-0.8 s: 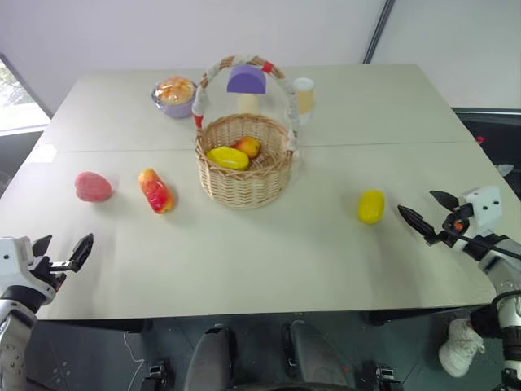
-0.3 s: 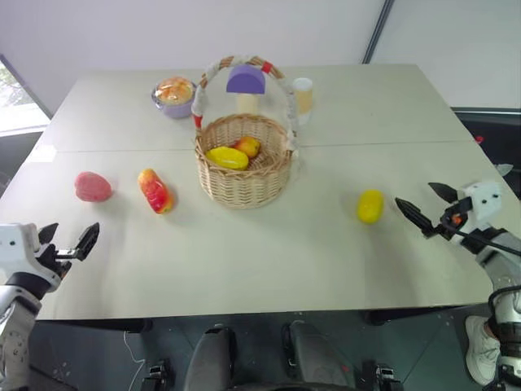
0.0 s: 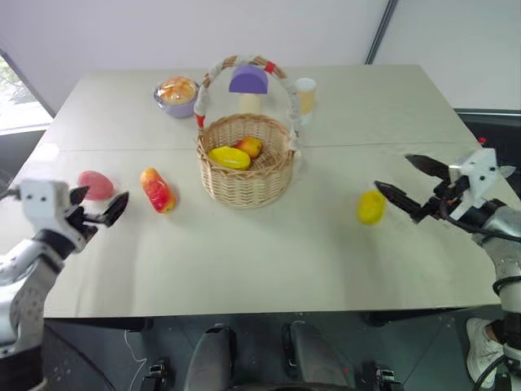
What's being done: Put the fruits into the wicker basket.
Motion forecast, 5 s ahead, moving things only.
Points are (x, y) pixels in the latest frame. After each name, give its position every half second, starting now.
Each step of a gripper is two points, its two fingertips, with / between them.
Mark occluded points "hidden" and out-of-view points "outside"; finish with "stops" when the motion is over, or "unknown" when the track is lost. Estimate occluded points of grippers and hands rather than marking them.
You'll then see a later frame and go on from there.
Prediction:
pink peach: (94, 187) (94, 187) (91, 185) (85, 181) (156, 154) (224, 152) (254, 156) (271, 151) stops
red and yellow mango: (156, 191) (156, 191) (156, 191) (156, 191) (156, 191) (156, 191) (156, 189) (161, 185) (167, 184) (161, 182) (167, 146)
left gripper: (90, 187)/(129, 192) (74, 178)/(110, 177) (67, 170)/(101, 168) (69, 172)/(100, 171) (144, 143)/(176, 156) (199, 114)/(232, 133) (160, 138)/(192, 147) (125, 168)/(153, 169) (144, 171)/(169, 174) (149, 173)/(170, 179) (154, 140)/(183, 150)
right gripper: (374, 181)/(405, 156) (290, 197)/(310, 156) (245, 205)/(261, 159) (239, 206)/(255, 160) (249, 190)/(267, 148) (254, 182)/(273, 140) (245, 188)/(264, 145) (238, 196)/(254, 150) (237, 200)/(255, 155) (237, 201)/(253, 157) (246, 193)/(263, 149)

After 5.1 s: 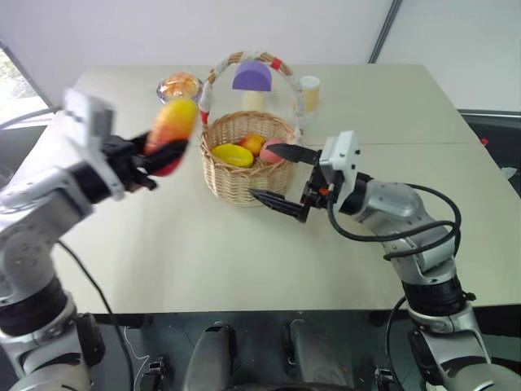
pink peach: (271, 151) (271, 151) (271, 151) (271, 151) hidden hidden (271, 151) (269, 150) (293, 149) (358, 148) (423, 147)
red and yellow mango: (170, 138) (235, 147) (248, 152) (248, 152) (245, 152) (245, 152) (248, 152) (247, 152) (272, 149) (337, 142) (403, 135)
yellow lemon: hidden (370, 206) (370, 206) (370, 204) (306, 172) (250, 142) (233, 148) (225, 157) (250, 153) (315, 141) (380, 129)
wicker basket: (246, 147) (246, 147) (246, 147) (246, 147) (246, 147) (246, 147) (244, 145) (241, 144) (268, 140) (336, 132) (405, 124)
yellow starfruit: (228, 157) (227, 154) (224, 152) (223, 152) (223, 152) (223, 152) (222, 151) (220, 150) (246, 145) (312, 134) (379, 123)
left gripper: (156, 132)/(188, 142) (213, 119)/(245, 137) (270, 165)/(287, 201) (282, 182)/(297, 221) (229, 172)/(249, 203) (187, 162)/(213, 188) (192, 160)/(219, 187) (205, 158)/(231, 185) (215, 158)/(241, 185) (222, 157)/(248, 182) (230, 156)/(255, 180)
right gripper: (248, 191)/(265, 147) (285, 176)/(310, 143) (353, 186)/(386, 181) (359, 195)/(388, 196) (294, 176)/(315, 161) (240, 151)/(263, 130) (248, 161)/(270, 133) (264, 145)/(287, 125) (303, 121)/(324, 118) (376, 118)/(396, 120) (449, 115)/(467, 121)

